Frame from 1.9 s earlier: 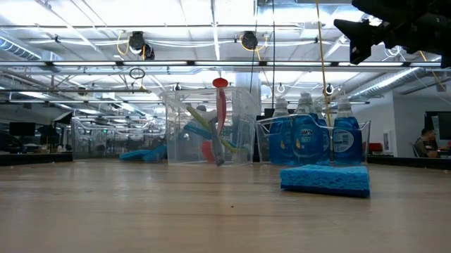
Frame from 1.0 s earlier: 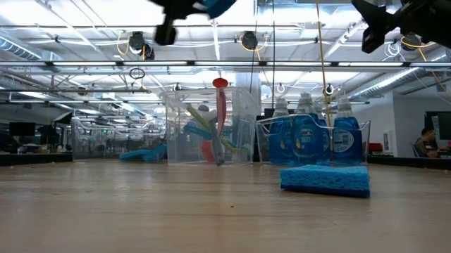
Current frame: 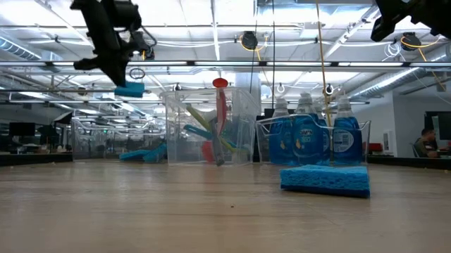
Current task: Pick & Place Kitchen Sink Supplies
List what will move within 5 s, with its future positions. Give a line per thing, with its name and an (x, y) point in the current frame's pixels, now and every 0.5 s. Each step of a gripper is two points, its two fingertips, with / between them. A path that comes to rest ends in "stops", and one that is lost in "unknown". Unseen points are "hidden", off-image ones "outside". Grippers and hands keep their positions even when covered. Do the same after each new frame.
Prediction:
blue sponge: (130, 89) (127, 107) (125, 125) (119, 142) (112, 154) stops
robot's left gripper: (123, 89)/(123, 89) (120, 114)/(120, 114) (119, 129)/(120, 129) (116, 133)/(116, 133) (112, 133)/(118, 133) (114, 106)/(125, 102) (128, 62)/(138, 53) (157, 16)/(163, 0) outside outside outside

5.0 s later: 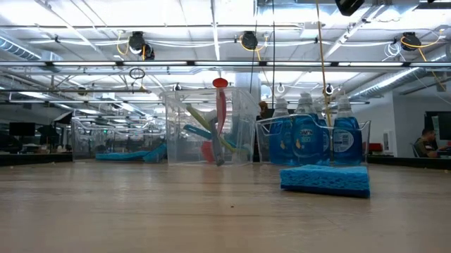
blue sponge: (325, 181) (325, 181) (325, 181) (325, 181) (325, 181) (325, 181) (325, 181) (321, 181) (325, 181) (324, 178) (296, 130)
robot's right gripper: outside outside outside outside/(335, 34) (344, 45)/(353, 75) (349, 76)/(374, 95) (341, 104)/(374, 120) (340, 141)/(379, 158) (345, 166)/(383, 181) (355, 175)/(360, 177) (326, 140)/(326, 140)

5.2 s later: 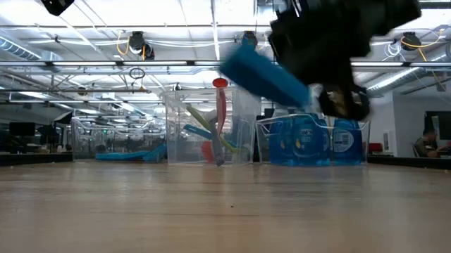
blue sponge: (266, 76) (229, 42) (192, 9) (180, 7) (181, 13) (180, 17) (175, 20) (153, 27) (147, 45) (144, 73) (139, 95)
robot's left gripper: outside outside outside outside (176, 10)/outside (183, 17)/(187, 3) (180, 17)/(181, 16) (155, 24)/(155, 24) (153, 46)/(153, 45) (144, 72)/(145, 72) (140, 100)/(141, 100)
robot's right gripper: (289, 87)/(289, 87) outside outside (196, 7)/(196, 7) (197, 16)/(197, 16) (197, 20)/(197, 20) (195, 18)/(197, 22) (225, 24)/(224, 35) (270, 4)/(266, 12) outside/(309, 7) outside/(333, 9)

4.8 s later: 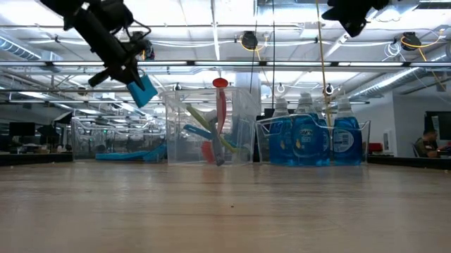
blue sponge: (142, 91) (134, 102) (127, 111) (127, 113) (131, 117) (133, 124) (136, 134) (136, 140) (132, 146) (125, 150) (125, 150)
robot's left gripper: (143, 90)/(144, 90) (133, 106)/(133, 106) (129, 111)/(129, 111) (126, 113)/(127, 113) (121, 118)/(122, 118) (136, 127)/(137, 127) (137, 135)/(138, 135) (134, 137)/(142, 133) (136, 106)/(149, 95) (141, 36)/(143, 19) outside
robot's right gripper: (329, 3)/(325, 14) outside/(341, 12) (356, 6)/(348, 18) (363, 14)/(355, 27) (361, 18)/(353, 31) (361, 17)/(353, 30) (361, 17)/(353, 30) (361, 17)/(353, 30) (361, 17)/(353, 30) (361, 17)/(353, 30) (371, 10)/(360, 24)

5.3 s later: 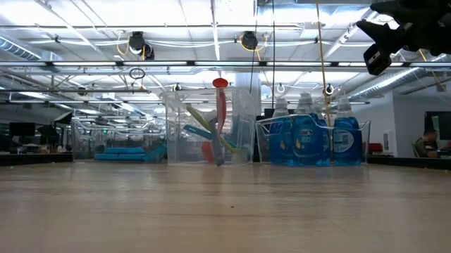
robot's left gripper: outside outside outside (97, 6)/outside (97, 30)/(83, 14) (108, 59)/(94, 42) stops
robot's right gripper: (371, 6)/(360, 20) (371, 6)/(360, 20) (371, 5)/(360, 19) (371, 6)/(360, 19) (371, 7)/(360, 21) (371, 17)/(360, 29) (386, 0)/(372, 12) outside/(378, 12) stops

